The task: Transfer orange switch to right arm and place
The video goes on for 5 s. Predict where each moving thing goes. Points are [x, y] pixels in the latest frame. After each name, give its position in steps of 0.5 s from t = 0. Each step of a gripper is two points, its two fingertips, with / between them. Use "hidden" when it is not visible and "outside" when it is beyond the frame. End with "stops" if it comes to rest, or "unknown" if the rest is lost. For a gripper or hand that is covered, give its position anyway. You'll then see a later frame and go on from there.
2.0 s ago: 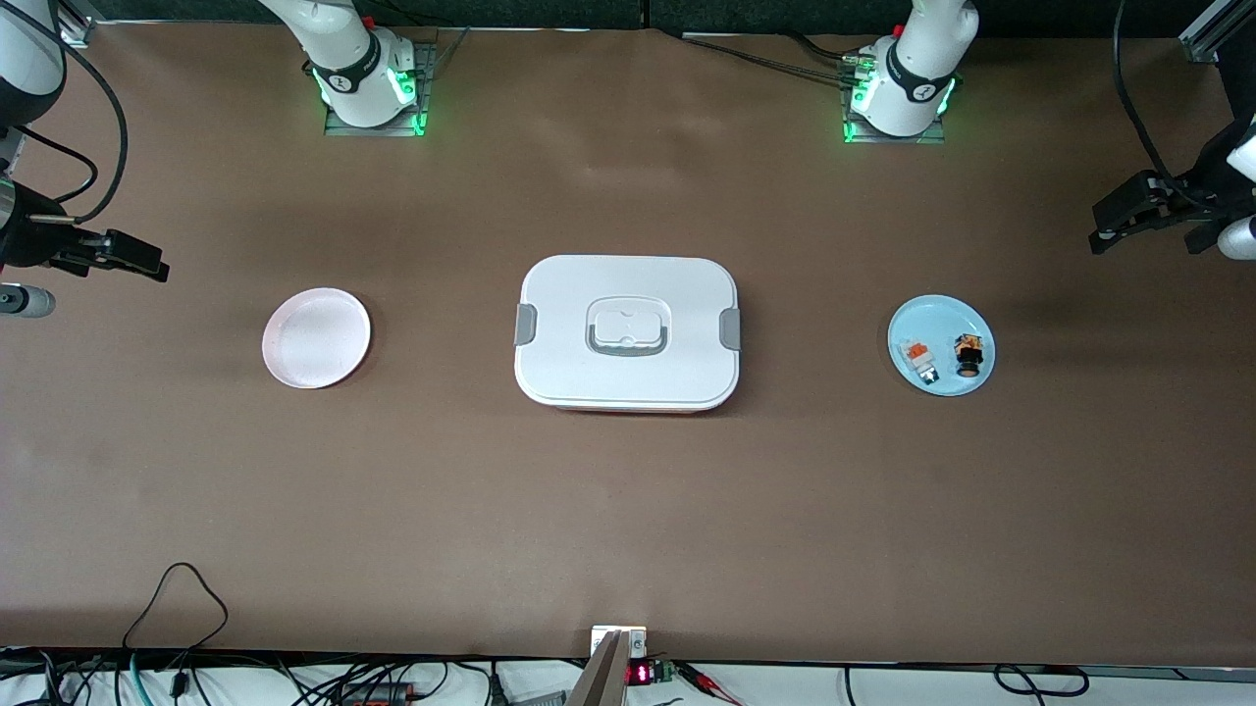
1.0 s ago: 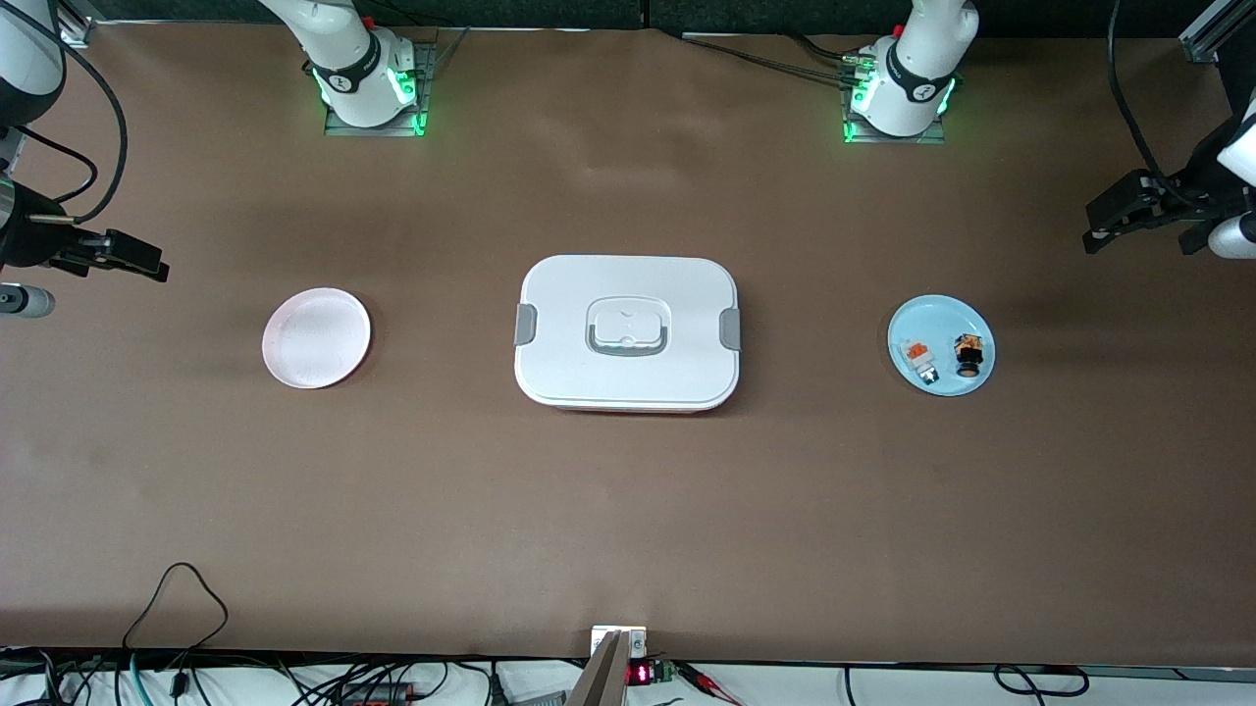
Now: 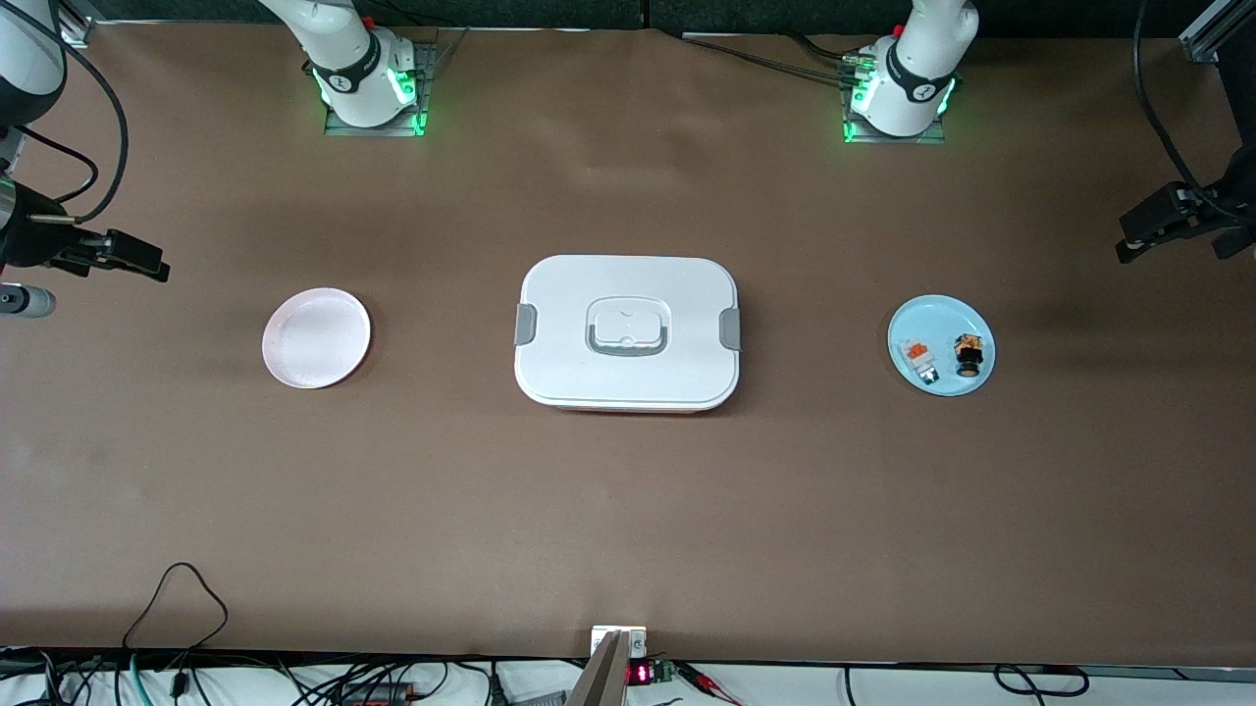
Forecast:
robot's left gripper: [1121, 255]/[1210, 252] [1076, 269]/[1156, 278] [1041, 292]/[1103, 319] [1011, 305]/[1048, 352] [994, 320]/[1012, 372] [976, 333]/[982, 383] [979, 329]/[983, 378] [974, 331]/[978, 380] [968, 343]/[972, 390] [974, 352]/[976, 390] [986, 350]/[988, 390]
robot's right gripper: [88, 269]/[161, 274] [91, 269]/[163, 274] [103, 271]/[173, 274] [116, 272]/[182, 274] [116, 272]/[182, 274] [120, 267]/[185, 269] [123, 264]/[188, 266] [126, 260]/[190, 262] [131, 261]/[195, 262] [144, 261]/[206, 261] [160, 256]/[220, 255]

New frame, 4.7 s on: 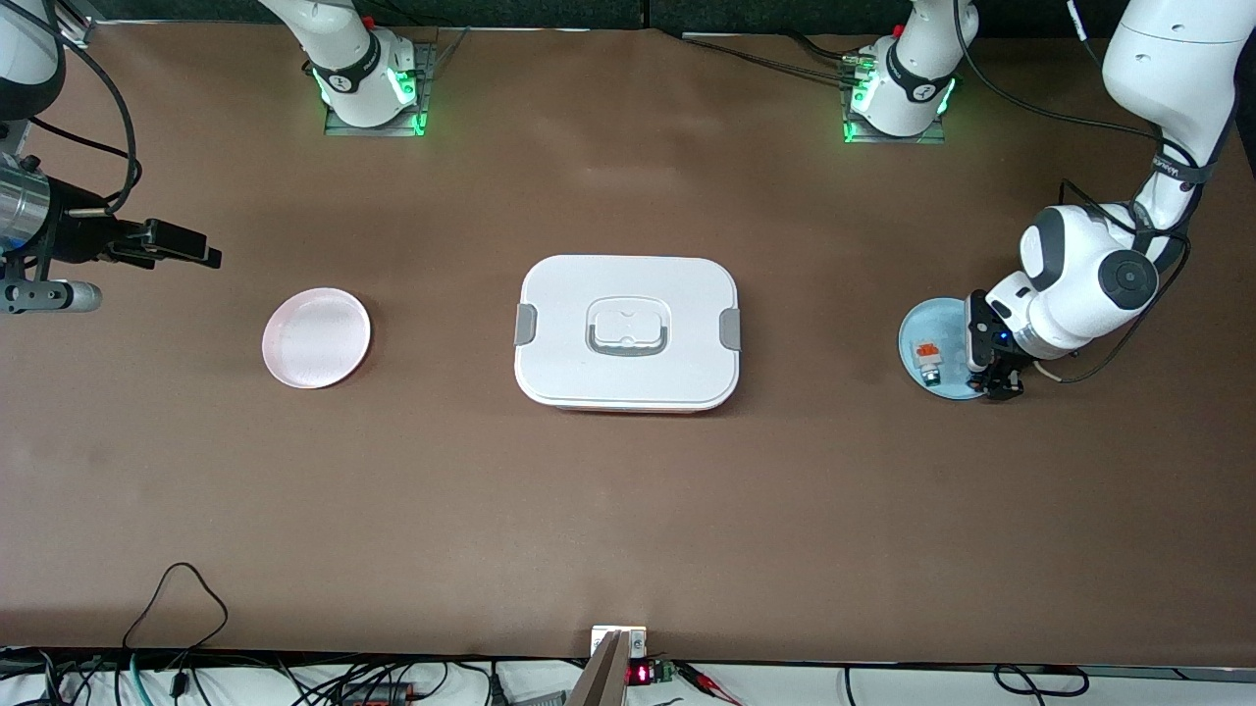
orange and black switch: hidden hidden [850, 388] [764, 364] [670, 324] [647, 310] [637, 288] [631, 267] stops
robot's left gripper: [977, 352]/[979, 390] [975, 350]/[983, 392] [874, 366]/[895, 411] [754, 340]/[781, 398] [651, 288]/[672, 358] [637, 276]/[656, 347] [628, 246]/[640, 322] [628, 224]/[632, 301] stops
robot's right gripper: [154, 261]/[215, 260] [163, 255]/[222, 253] [253, 254]/[288, 244] [387, 286]/[400, 268] [467, 289]/[460, 271] [518, 295]/[510, 281] [560, 294]/[555, 283] [559, 302]/[550, 301] [593, 281]/[588, 285] [617, 269]/[617, 276] [628, 270]/[629, 275]

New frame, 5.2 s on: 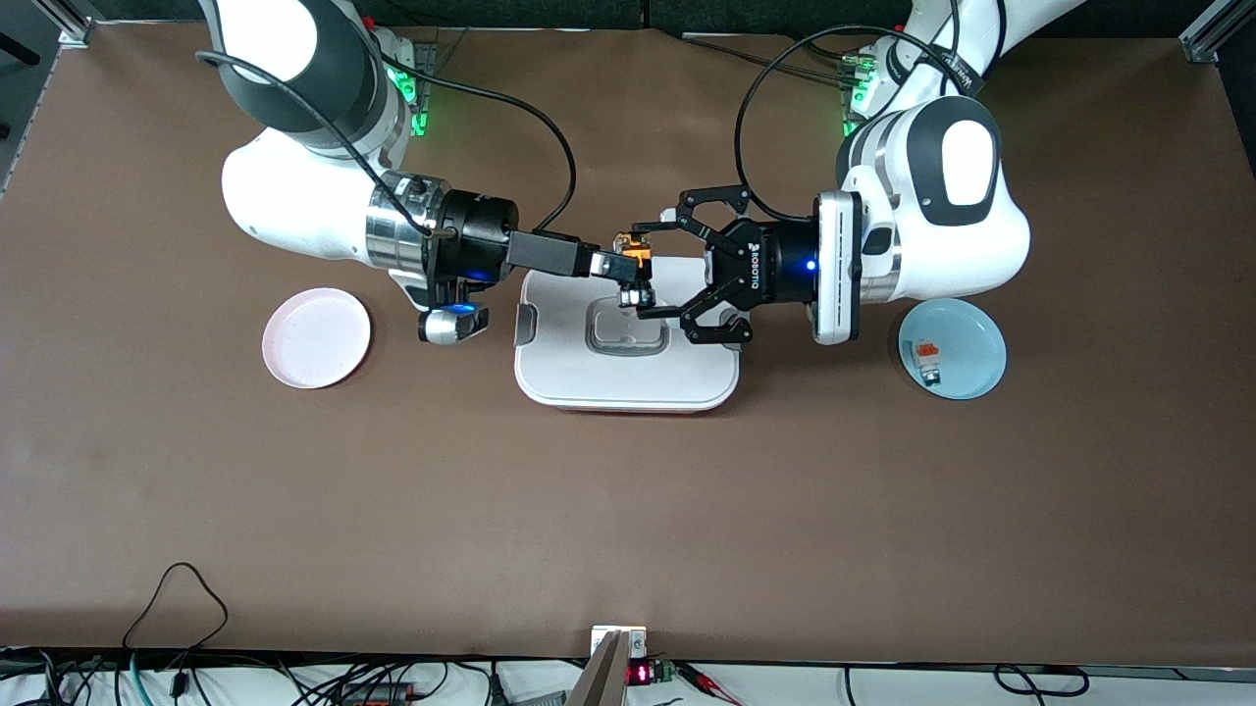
robot's left gripper: [631, 231]/[635, 308] [634, 231]/[638, 309] [635, 231]/[639, 310] [635, 231]/[639, 310] [638, 223]/[642, 314] [710, 267]/[720, 365] [931, 415]/[957, 490] [1051, 455]/[1101, 508] [1135, 406]/[1201, 444] [1128, 350]/[1195, 370] [1116, 270]/[1202, 272]
robot's right gripper: [638, 266]/[639, 269] [650, 268]/[653, 266] [653, 269]/[656, 265] [653, 269]/[656, 265] [654, 268]/[657, 263] [655, 268]/[658, 262] [647, 285]/[657, 278] [626, 302]/[641, 295] [506, 331]/[526, 323] [352, 332]/[376, 323] [269, 344]/[286, 323]

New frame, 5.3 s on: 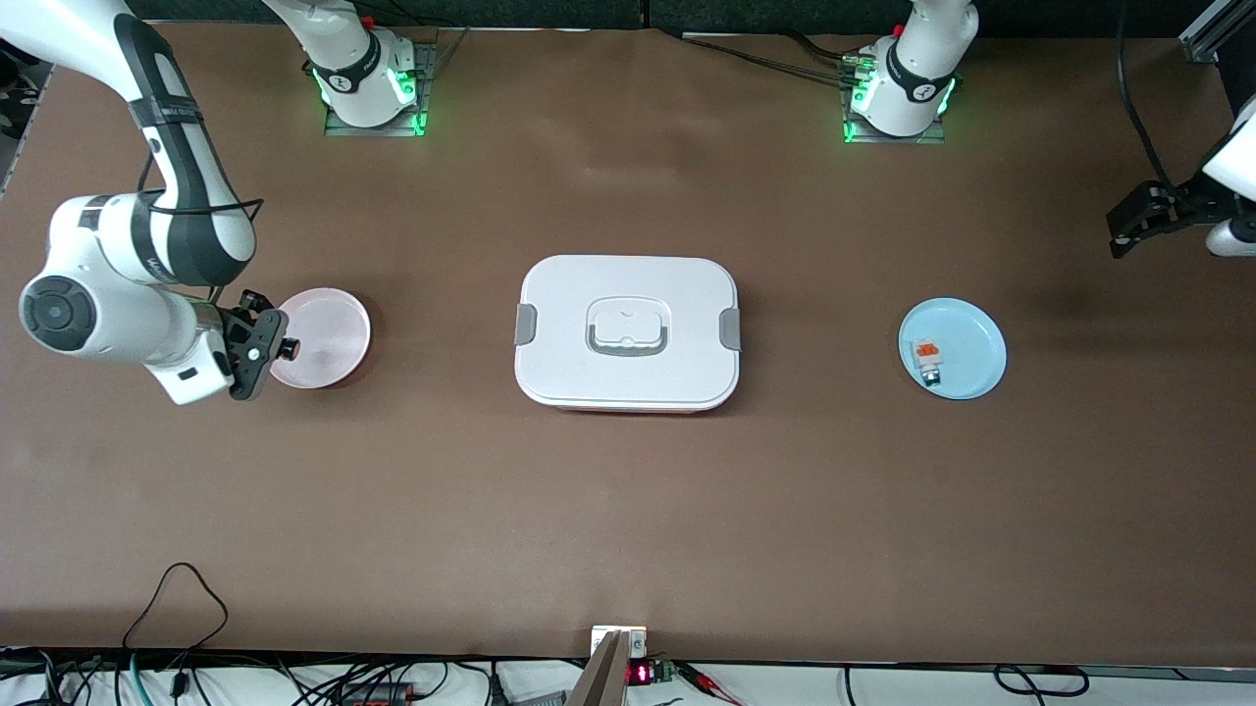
orange and black switch: [283, 349] [293, 344] [304, 340] [314, 335] stops
robot's left gripper: [1114, 252]/[1204, 250] [1126, 250]/[1203, 239] [1118, 250]/[1192, 240] [1115, 253]/[1189, 243] [1126, 267]/[1197, 255] [1149, 281]/[1223, 267] stops
robot's right gripper: [267, 356]/[276, 333] [295, 355]/[300, 332] [301, 347]/[303, 325] [308, 349]/[310, 328] [310, 356]/[314, 313] [273, 372]/[286, 317] [258, 349]/[294, 298] [244, 276]/[305, 258] [93, 259]/[170, 270] [1, 257]/[76, 276] outside/[78, 280]

